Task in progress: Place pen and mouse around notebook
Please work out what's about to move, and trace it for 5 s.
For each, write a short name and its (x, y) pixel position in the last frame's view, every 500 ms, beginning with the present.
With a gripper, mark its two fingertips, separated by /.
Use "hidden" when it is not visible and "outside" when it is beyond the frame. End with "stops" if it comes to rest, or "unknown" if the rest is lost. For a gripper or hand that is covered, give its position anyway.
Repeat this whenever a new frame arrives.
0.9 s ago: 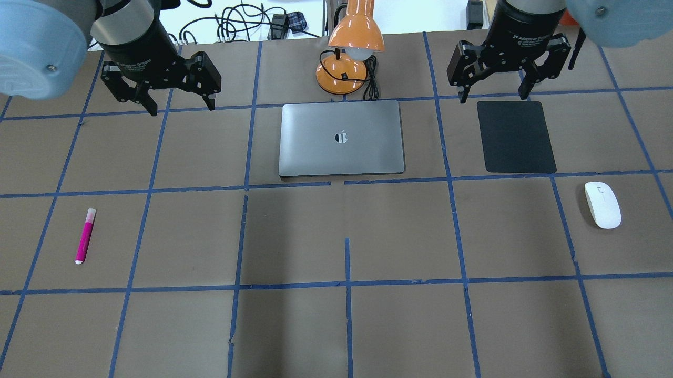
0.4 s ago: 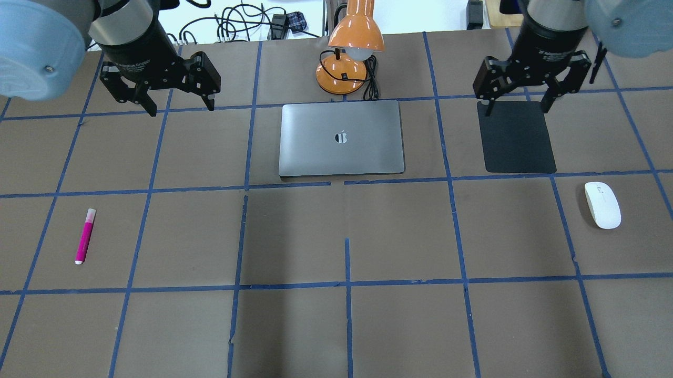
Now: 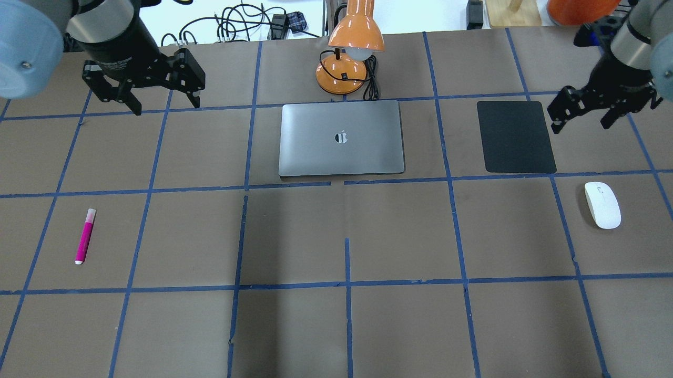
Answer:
pink pen: (85, 236) (85, 236) (85, 236) (85, 236) (85, 236) (86, 233) (101, 213) (151, 191) (244, 188) (310, 193) (337, 199)
white computer mouse: (603, 205) (603, 205) (603, 205) (603, 205) (604, 203) (599, 191) (546, 150) (519, 131) stops
robot's left gripper: (143, 111)/(196, 105) (73, 133)/(125, 130) (41, 198)/(83, 195) (57, 240)/(91, 238) (74, 248)/(96, 245) (79, 244)/(86, 243) (84, 229)/(91, 227) (147, 196)/(154, 192) (257, 195)/(261, 188) (326, 197)/(327, 190) (349, 205)/(350, 198)
robot's right gripper: (555, 130)/(601, 125) (582, 175)/(621, 169) (582, 195)/(619, 190) (580, 204)/(617, 199) (589, 208)/(615, 203) (582, 180)/(608, 175) (516, 139)/(541, 137) (506, 130)/(530, 128) (507, 122)/(544, 119) (483, 118)/(527, 111) (462, 140)/(518, 133)

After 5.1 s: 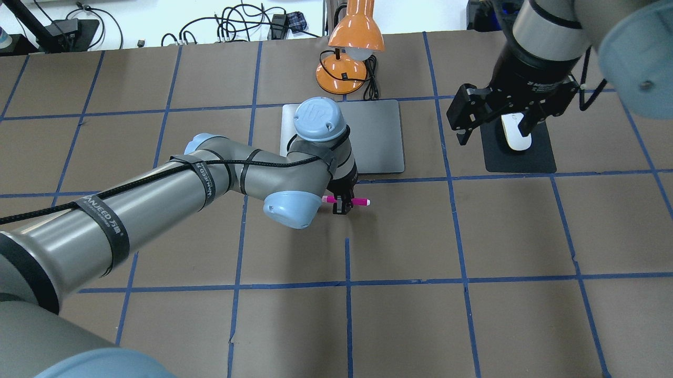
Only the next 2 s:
robot's left gripper: (348, 209)/(349, 200) (328, 211)/(339, 181) (250, 170)/(292, 149) (172, 124)/(224, 113) (157, 116)/(210, 106)
robot's right gripper: (465, 143)/(523, 136) (467, 104)/(525, 101) (466, 93)/(523, 88) (465, 95)/(523, 89) (457, 94)/(513, 90)

